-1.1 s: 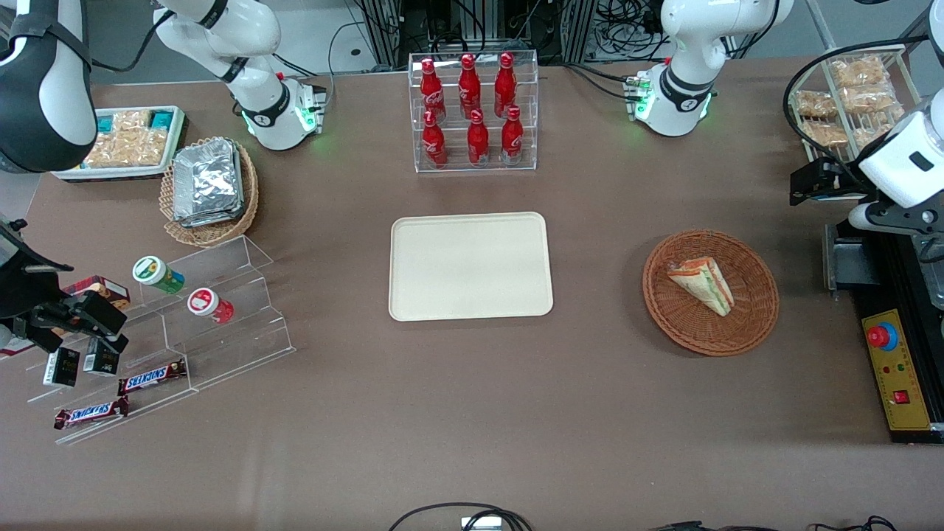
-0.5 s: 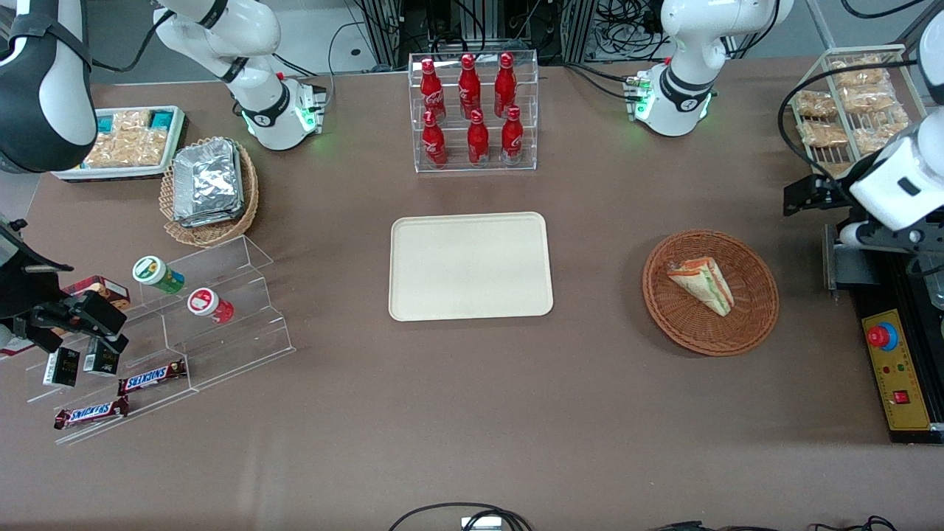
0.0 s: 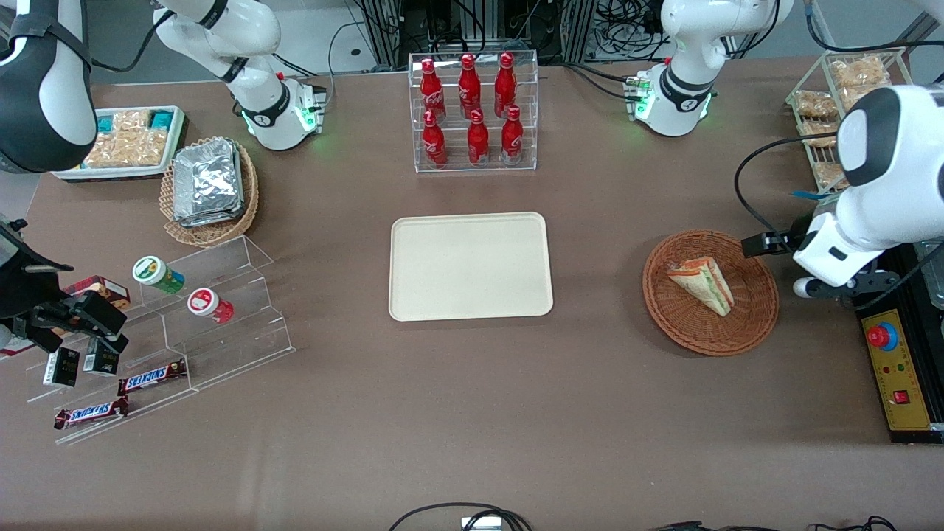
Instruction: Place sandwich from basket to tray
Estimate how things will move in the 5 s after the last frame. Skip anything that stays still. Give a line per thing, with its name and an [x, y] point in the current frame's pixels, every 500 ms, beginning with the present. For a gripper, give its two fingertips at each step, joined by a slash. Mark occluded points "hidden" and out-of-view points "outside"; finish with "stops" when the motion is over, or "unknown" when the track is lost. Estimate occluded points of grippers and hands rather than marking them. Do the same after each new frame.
wrapped triangular sandwich: [704, 285] [704, 285] [704, 285] [704, 285] [704, 285] [703, 284] [702, 279] [672, 282] [626, 276] [554, 253] [529, 252]
gripper: [749, 252]/[799, 246] [726, 268]/[767, 251] [713, 276]/[748, 254] [695, 286]/[727, 263] [687, 288]/[716, 265] [695, 280]/[707, 271] [698, 270]/[706, 265] [664, 264]/[673, 260] [617, 248]/[627, 247] [550, 223]/[559, 224] [522, 229]/[530, 230]

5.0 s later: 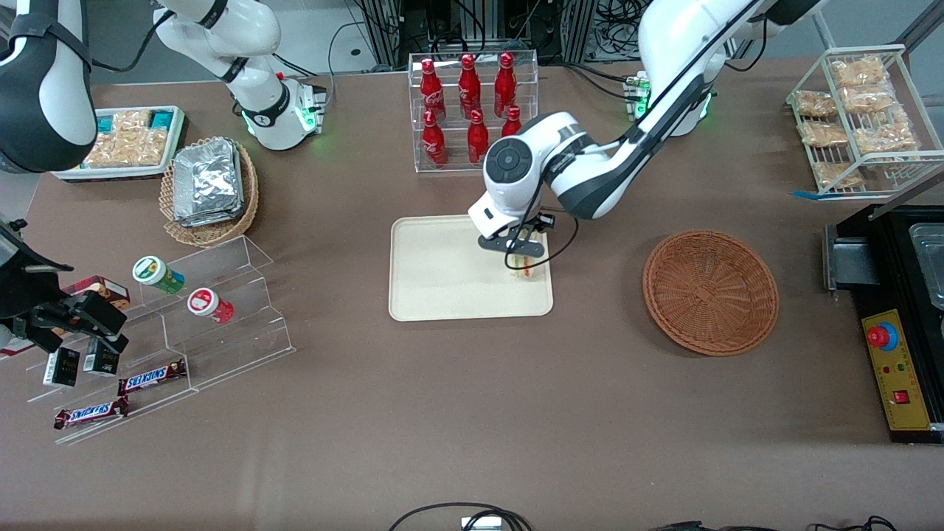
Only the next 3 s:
gripper: [520, 230]/[528, 232] [510, 235]/[517, 236] [506, 235]/[519, 236] [493, 250]/[531, 248] [543, 300]/[585, 287] [614, 316]/[656, 293] [643, 310]/[687, 287]

